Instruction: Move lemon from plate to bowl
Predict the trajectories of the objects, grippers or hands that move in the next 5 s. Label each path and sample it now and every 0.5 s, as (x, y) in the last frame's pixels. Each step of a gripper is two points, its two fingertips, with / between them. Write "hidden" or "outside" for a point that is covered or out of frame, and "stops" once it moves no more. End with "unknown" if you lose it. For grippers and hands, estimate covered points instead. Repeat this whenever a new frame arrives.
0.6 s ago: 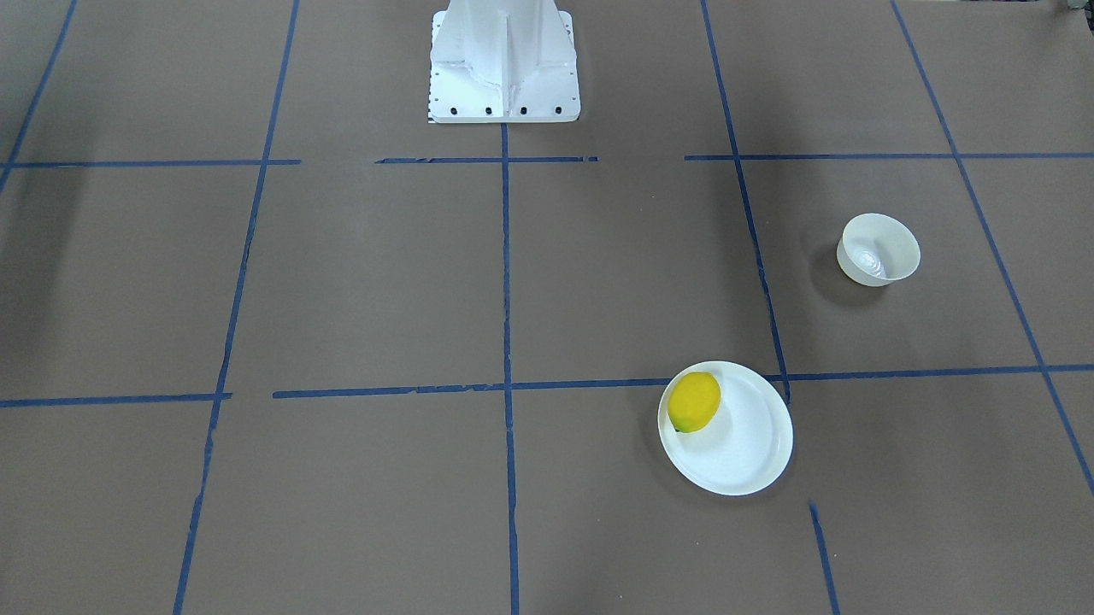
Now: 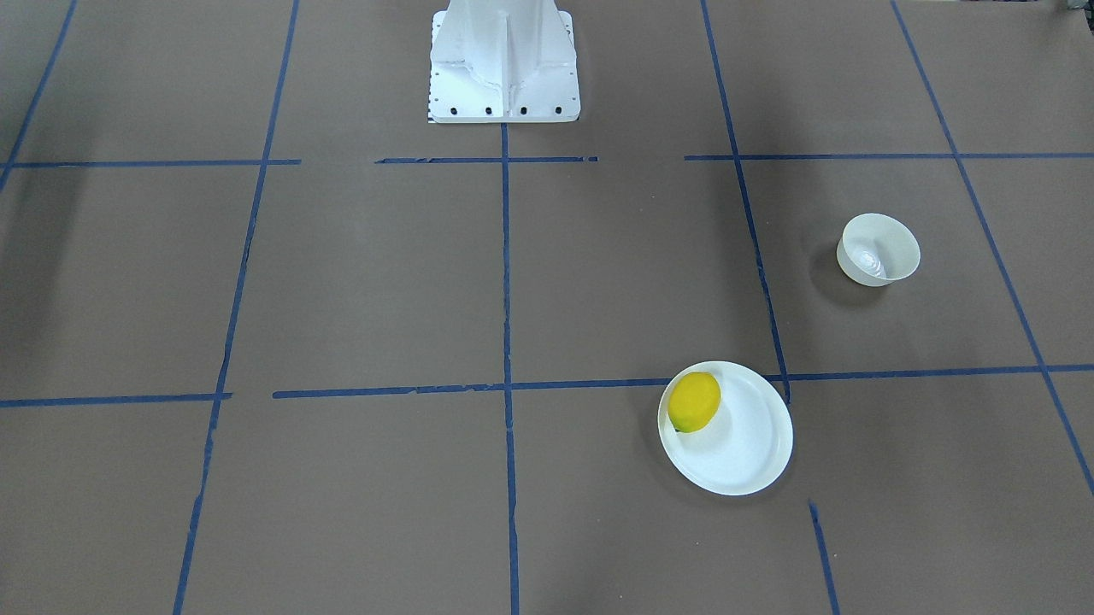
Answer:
yellow lemon: (692, 401) (692, 401) (692, 401) (692, 401) (692, 401) (692, 401) (692, 401) (692, 401) (726, 387) (777, 365) (827, 343)
black robot gripper: outside outside (1053, 261)/(1091, 260) (962, 292)/(1003, 295) (841, 332)/(885, 342) (719, 373)/(767, 390) (675, 391)/(721, 408) (674, 396)/(715, 409) (706, 382)/(748, 393) (754, 359)/(800, 367) (803, 335)/(852, 341)

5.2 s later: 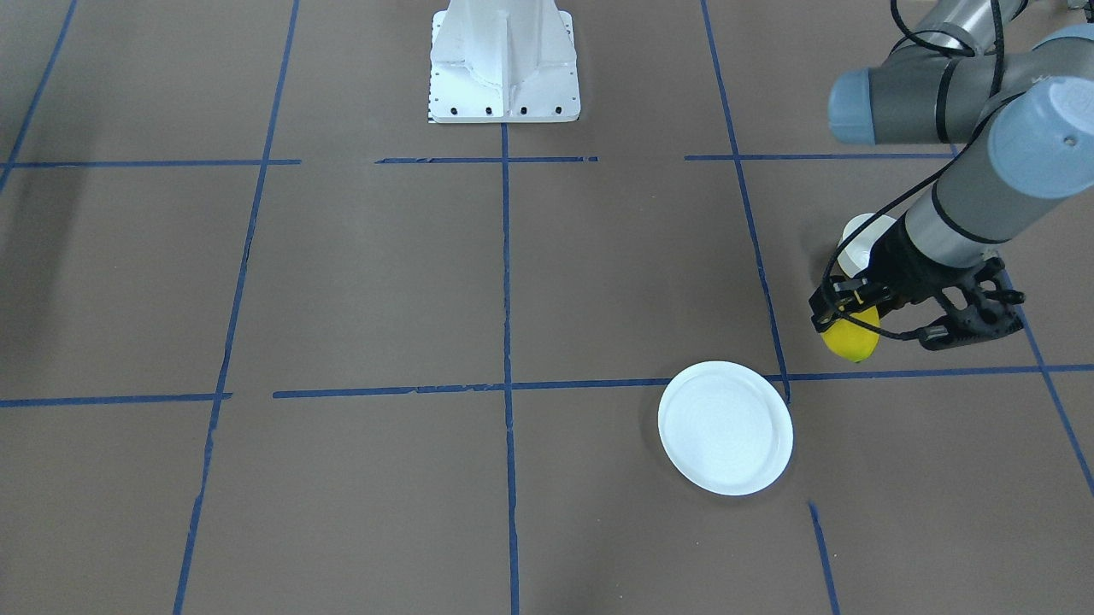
yellow lemon: (850, 333) (910, 256) (909, 246) (899, 246) (892, 245) stops
black robot gripper: (824, 325)/(875, 330) (885, 249)/(934, 249) (885, 240)/(933, 240) (877, 241)/(923, 241) (876, 240)/(925, 240) (879, 238)/(935, 238) (953, 218)/(997, 219) (1066, 188)/(1088, 189) outside outside outside

